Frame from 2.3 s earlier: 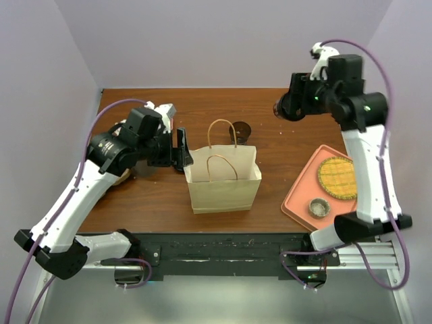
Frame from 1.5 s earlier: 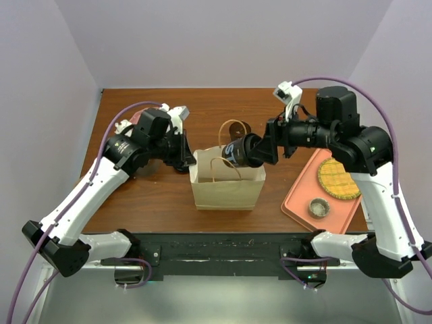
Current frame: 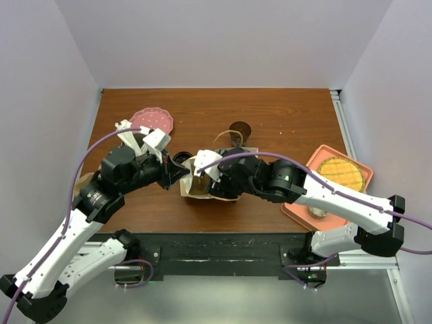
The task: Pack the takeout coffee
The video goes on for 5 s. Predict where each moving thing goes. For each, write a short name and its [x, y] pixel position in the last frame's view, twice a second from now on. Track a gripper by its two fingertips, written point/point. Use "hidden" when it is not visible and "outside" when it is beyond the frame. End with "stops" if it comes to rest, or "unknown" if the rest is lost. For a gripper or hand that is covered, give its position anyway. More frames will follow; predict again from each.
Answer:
paper bag with handles: [219, 175] [221, 180] [220, 182] [219, 184] [221, 185] [223, 184] [224, 184] [224, 184] [225, 184] [225, 183] [225, 181]
robot's left gripper: [189, 169]/[189, 169] [190, 174]/[190, 174] [188, 178]/[188, 178] [187, 181]/[187, 181] [188, 182]/[188, 182] [192, 174]/[192, 174] [193, 176]/[193, 176] [194, 178]/[194, 178] stops
robot's right gripper: [221, 187]/[228, 166] [225, 192]/[228, 171] [228, 192]/[228, 172] [226, 189]/[226, 168] [231, 192]/[229, 172] [235, 193]/[232, 174] [240, 191]/[239, 172] [240, 191]/[239, 172] [240, 192]/[239, 173] [241, 191]/[240, 172] [238, 188]/[237, 169]

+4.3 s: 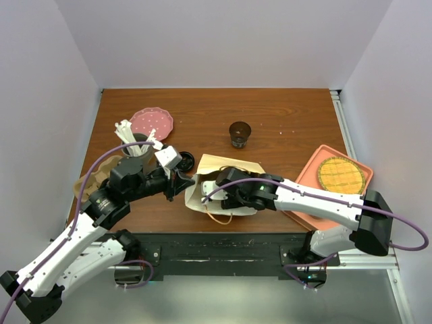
robot's left gripper: [195, 181]/[195, 181] [195, 181]/[195, 181] [194, 181]/[194, 181] [193, 182]/[193, 182] [192, 182]/[192, 182] [192, 181]/[192, 181] [192, 180]/[192, 180] [192, 176]/[192, 176] [192, 174]/[192, 174] [193, 172]/[193, 172] [196, 169]/[196, 169]
robot's right gripper: [242, 192]/[240, 173] [240, 188]/[239, 170] [236, 186]/[235, 168] [235, 185]/[234, 168] [233, 184]/[232, 166] [233, 181]/[232, 163] [233, 180]/[232, 163] [233, 183]/[232, 160] [232, 183]/[231, 160] [232, 187]/[229, 163] [234, 188]/[232, 163]

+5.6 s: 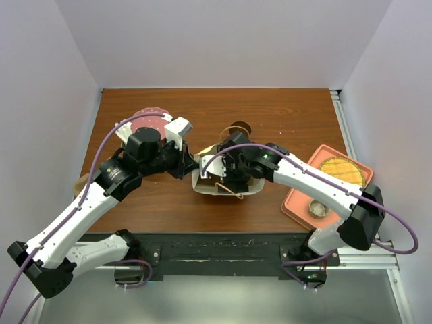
robot's left gripper: [199, 165]/[199, 165] [201, 165]/[201, 165] [202, 162]/[202, 162] [202, 163]/[202, 163] [202, 163]/[202, 163] [202, 159]/[202, 159] [197, 148]/[202, 150] [168, 127]/[185, 129] [138, 138]/[152, 137] [109, 136]/[115, 132] [111, 135]/[117, 131]
robot's right gripper: [235, 184]/[233, 159] [235, 177]/[236, 151] [236, 170]/[238, 149] [237, 163]/[240, 145] [236, 158]/[241, 142] [238, 151]/[246, 137] [243, 136]/[256, 123] [247, 110]/[274, 102] [277, 141]/[299, 132] [281, 152]/[305, 139] [282, 152]/[308, 137]

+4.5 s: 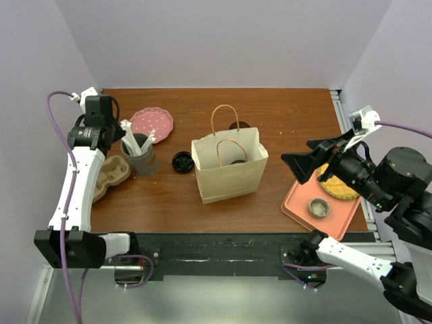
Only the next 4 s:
white wrapped straw: [130, 143] [130, 143] [130, 143] [126, 142] [123, 118] [153, 109] [187, 126] [198, 145] [208, 160]
robot's left gripper: [111, 135]/[117, 132] [112, 135]/[118, 131] [113, 133]/[117, 131] [109, 125]/[109, 125] [91, 99]/[91, 99] [128, 72]/[128, 72] [184, 110]/[184, 110] [181, 118]/[189, 118] [168, 111]/[187, 113]
robot's right gripper: [281, 151]/[305, 139] [282, 152]/[307, 137] [284, 151]/[310, 136] [285, 150]/[311, 135] [296, 145]/[324, 129] [311, 140]/[341, 125] [312, 142]/[342, 127] [315, 147]/[344, 134] [290, 132]/[319, 130]

